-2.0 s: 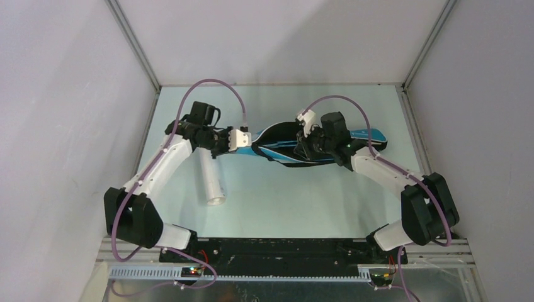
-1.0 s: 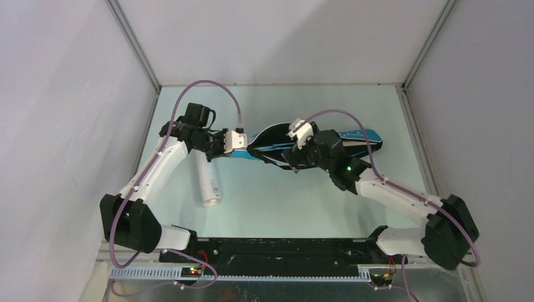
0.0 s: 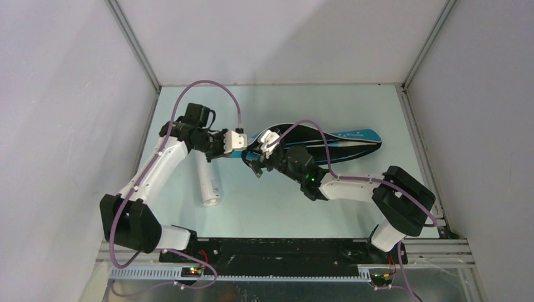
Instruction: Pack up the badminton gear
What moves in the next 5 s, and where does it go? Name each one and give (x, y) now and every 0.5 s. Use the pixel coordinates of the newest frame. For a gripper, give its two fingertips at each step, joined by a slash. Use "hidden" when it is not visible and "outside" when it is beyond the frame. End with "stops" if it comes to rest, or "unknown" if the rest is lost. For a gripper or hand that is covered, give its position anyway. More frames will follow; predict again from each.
robot's left gripper: (230, 155)/(230, 155) (230, 154)/(230, 154) (232, 154)/(232, 155) (231, 156)/(231, 156) (230, 155)/(230, 155) (229, 154)/(229, 154) (227, 154)/(227, 154) (220, 155)/(220, 155) stops
robot's right gripper: (245, 159)/(260, 139) (245, 147)/(252, 140) (254, 150)/(254, 150) (272, 153)/(272, 153) (286, 151)/(286, 151) (311, 148)/(311, 148) (343, 145)/(343, 145) (390, 148)/(390, 148) (352, 137)/(364, 138) (321, 135)/(335, 139) (324, 136)/(329, 138)

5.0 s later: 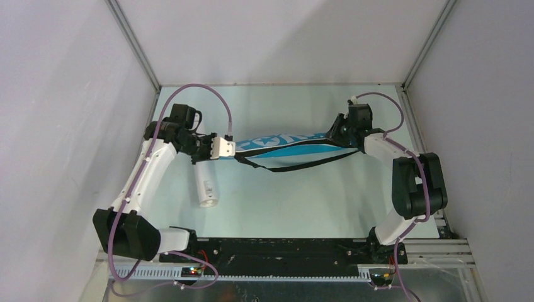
blue racket bag: (288, 146) (288, 147) (288, 148) (286, 149) (287, 153) (288, 156) (285, 146) (272, 101) (255, 138) (260, 154) (260, 154)
robot's left gripper: (216, 157)/(216, 157) (217, 158)/(217, 158) (219, 158)/(219, 158) (218, 153)/(218, 153) (214, 151)/(214, 151) (224, 148)/(224, 148) (225, 122)/(227, 147) (140, 91)/(173, 87) (173, 155)/(195, 142) (170, 158)/(191, 143) (162, 159)/(183, 143)
robot's right gripper: (325, 136)/(328, 137) (338, 137)/(338, 137) (359, 140)/(359, 140) (387, 132)/(387, 132) (384, 128)/(399, 127) (294, 157)/(293, 131) (289, 145)/(290, 145) (280, 95)/(280, 95) (259, 125)/(259, 125) (269, 126)/(287, 131) (360, 128)/(384, 138)

